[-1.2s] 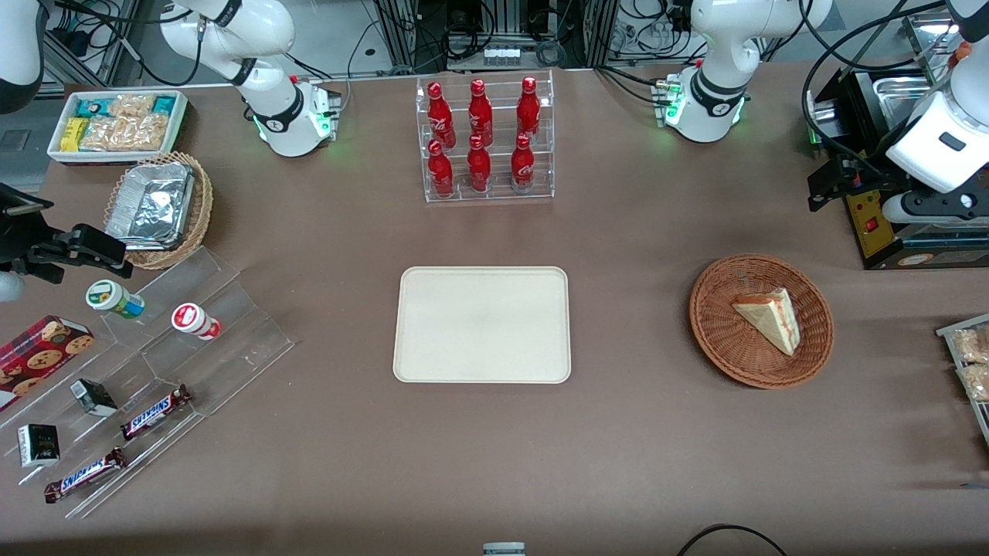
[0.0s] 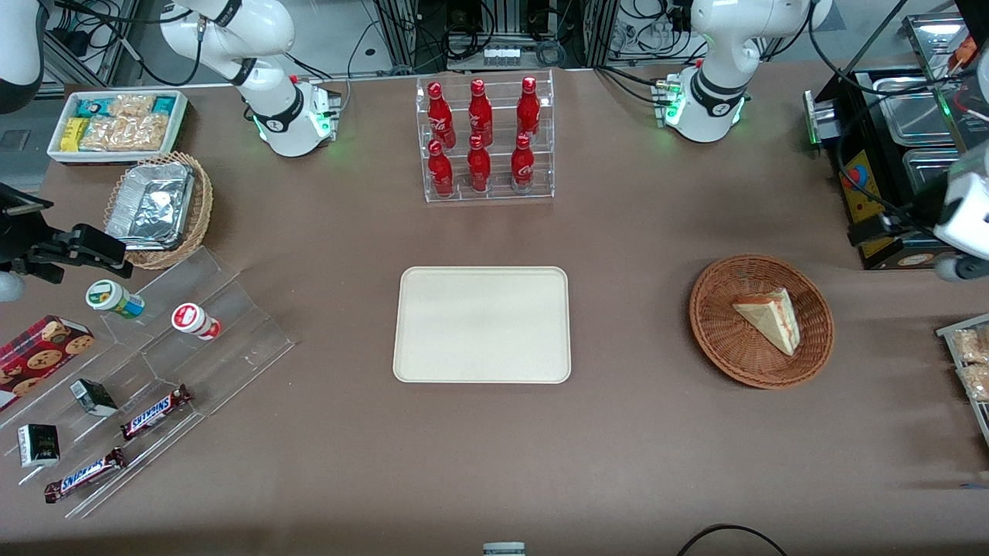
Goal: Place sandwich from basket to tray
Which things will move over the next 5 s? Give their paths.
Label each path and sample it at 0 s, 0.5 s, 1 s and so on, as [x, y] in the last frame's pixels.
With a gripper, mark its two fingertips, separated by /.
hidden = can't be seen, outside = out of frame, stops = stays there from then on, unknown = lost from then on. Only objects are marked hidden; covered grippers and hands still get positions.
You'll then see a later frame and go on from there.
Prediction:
triangular sandwich: [771, 318] [771, 318] [771, 318] [771, 318] [771, 318] [771, 318] [771, 318] [771, 321] [733, 327] [649, 330] [557, 332]
gripper: [853, 240]/[912, 225] [862, 269]/[911, 248] [823, 299]/[857, 271] [797, 321]/[820, 290] [787, 328]/[809, 296] [764, 332]/[786, 301] [758, 323]/[775, 304] [767, 314]/[778, 304] [726, 325]/[740, 318] [633, 316]/[649, 313] [546, 313]/[565, 313]

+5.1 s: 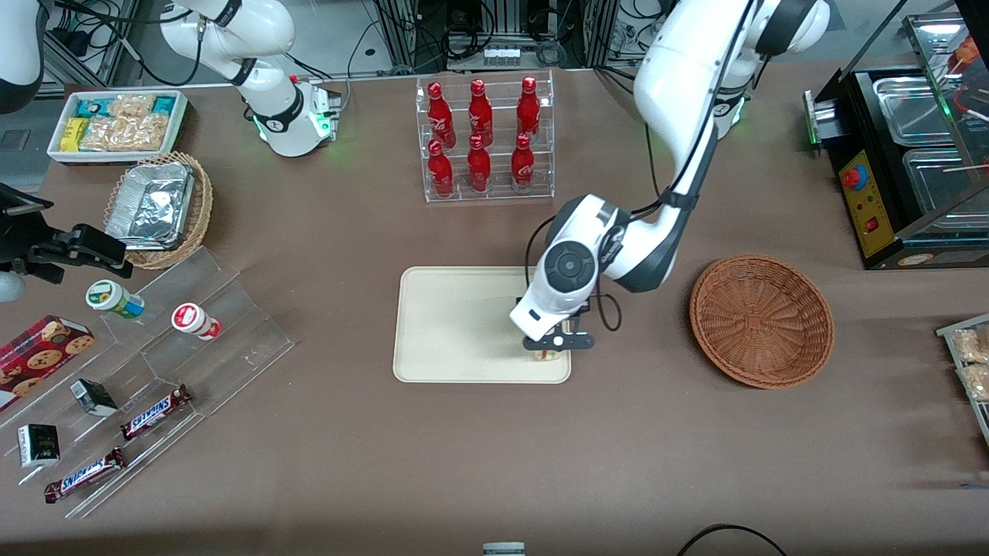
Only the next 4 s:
gripper: [540, 314]/[558, 314] [524, 322]/[541, 321] [516, 323]/[547, 322] [553, 330]/[598, 323] [660, 319]/[710, 301] [774, 293]/[828, 278] [823, 242]/[880, 226] [810, 189]/[875, 179] [812, 187]/[879, 181]

